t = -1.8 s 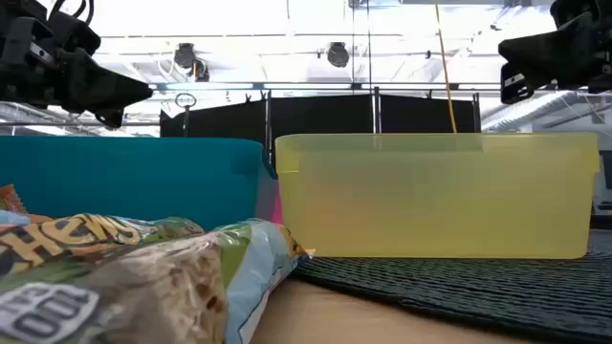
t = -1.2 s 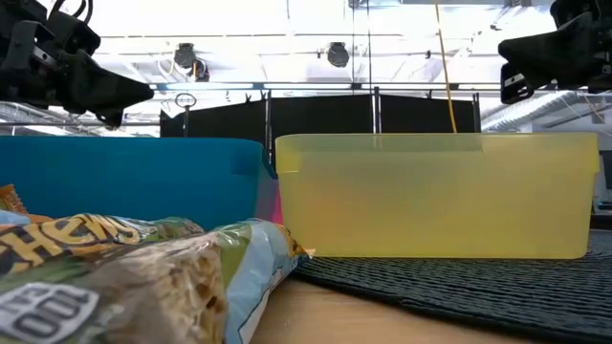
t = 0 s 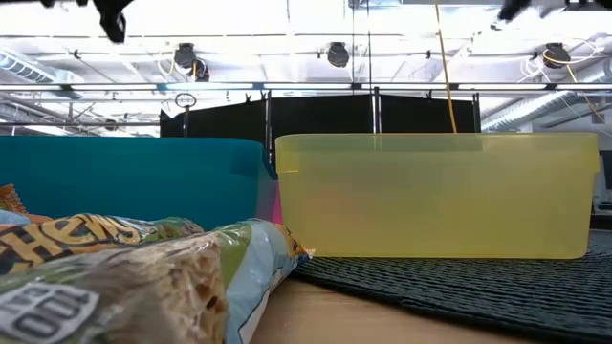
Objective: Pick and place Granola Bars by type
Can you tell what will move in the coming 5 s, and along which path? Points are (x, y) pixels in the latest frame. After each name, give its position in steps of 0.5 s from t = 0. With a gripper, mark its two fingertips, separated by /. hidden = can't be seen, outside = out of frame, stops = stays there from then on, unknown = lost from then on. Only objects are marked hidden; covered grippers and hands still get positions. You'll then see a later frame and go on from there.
robot's right gripper: outside outside outside (437, 96)/(458, 95) (468, 169)/(496, 168) (471, 196)/(500, 197) (471, 217)/(496, 216) (476, 201)/(478, 201) (401, 95)/(402, 96) (296, 43)/(297, 45) (338, 79)/(339, 80)

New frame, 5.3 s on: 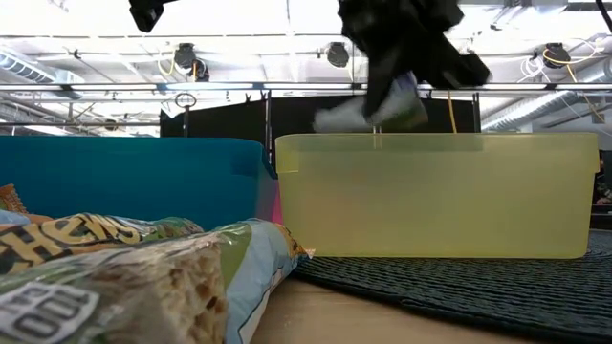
green and white granola bar: (375, 111) (445, 179) (453, 211) stops
green and purple granola bar: hidden hidden hidden hidden hidden hidden hidden (396, 67) (387, 79) (394, 193) (405, 215)
robot's right gripper: (379, 128)/(381, 129) (440, 193)/(448, 198) (415, 118)/(436, 132) (392, 137)/(411, 142) (403, 181)/(426, 189) (400, 215)/(424, 223) (429, 203)/(430, 204) (384, 73)/(384, 73) (382, 92)/(382, 92) (397, 205)/(397, 205) (396, 172)/(400, 182)

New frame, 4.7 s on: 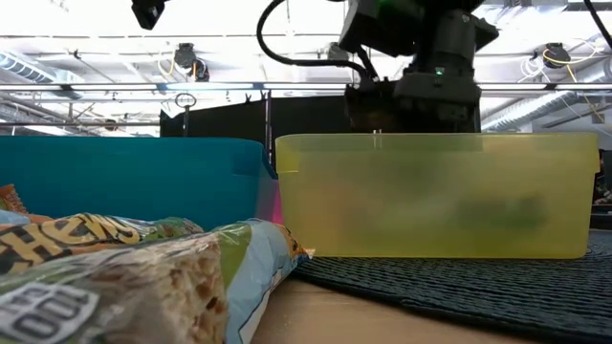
green and purple granola bar: hidden hidden hidden hidden hidden (390, 112) (382, 99) (389, 155) (397, 199) hidden hidden
robot's left gripper: outside outside outside outside outside outside outside (186, 29)/(181, 6) (146, 108)/(158, 99) (161, 156)/(178, 153) (174, 196)/(197, 197)
robot's right gripper: (408, 225)/(408, 225) (364, 119)/(374, 129) (367, 151)/(380, 154) (375, 206)/(390, 209) (386, 220)/(388, 220) (404, 135)/(404, 135) (389, 84)/(389, 84) (400, 174)/(400, 175) (365, 111)/(370, 129) outside outside

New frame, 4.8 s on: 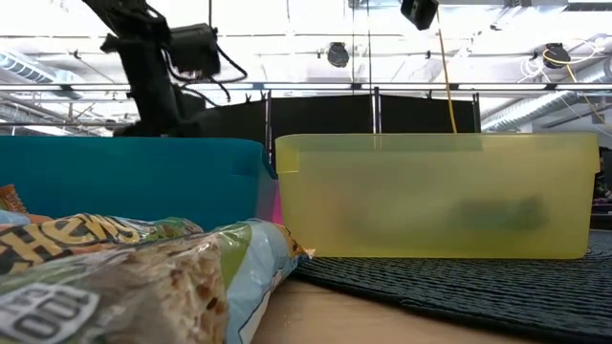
robot's left gripper: (176, 179)/(195, 178) (183, 220)/(206, 221) (185, 199)/(188, 198) (211, 100)/(213, 98) (259, 115)/(259, 114) (281, 170)/(282, 170) (274, 180)/(282, 177) (214, 116)/(226, 112) (164, 157)/(179, 160) (152, 212)/(169, 213) (162, 217)/(164, 217)

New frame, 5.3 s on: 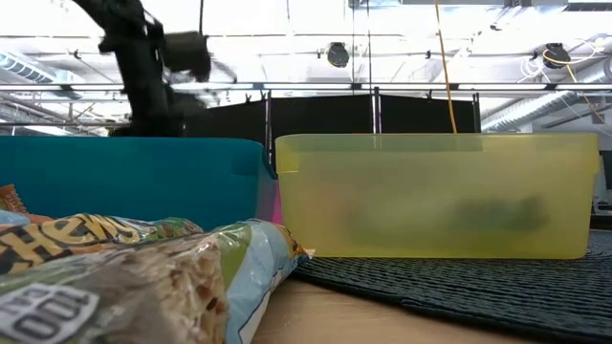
robot's left gripper: (175, 175)/(176, 174) (238, 125)/(238, 125) (278, 174)/(278, 174) (285, 211)/(285, 211) (272, 164)/(283, 160) (180, 142)/(189, 146) (128, 193)/(138, 198) (112, 220)/(127, 225) (129, 202)/(132, 202) (209, 114)/(210, 113) (272, 126)/(273, 125)

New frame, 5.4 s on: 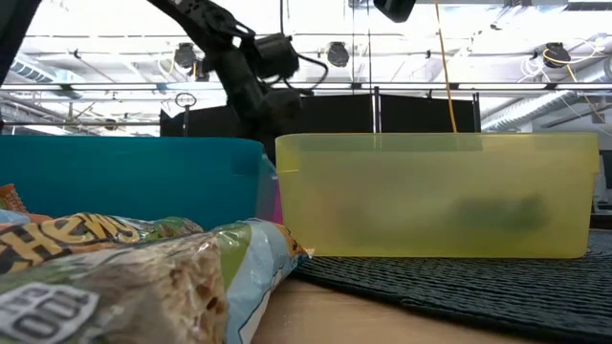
light blue and orange granola bar: (148, 287) (148, 287) (148, 287) (148, 287) (148, 287) (148, 287) (148, 286) (143, 267) (133, 208) (154, 174) (175, 141)
robot's left gripper: (286, 170)/(286, 169) (283, 204)/(283, 204) (273, 190)/(280, 185) (236, 110)/(242, 92) (193, 37)/(180, 1) (185, 31)/outside (186, 31)/outside (185, 32)/outside (186, 33)/outside (188, 36)/(178, 0) (188, 38)/(183, 2)
robot's right gripper: outside outside outside outside outside/(268, 34) (266, 117)/(213, 117) (279, 180)/(219, 165) (283, 312)/(226, 261) (251, 241)/(246, 237) outside (224, 96)/(224, 96)

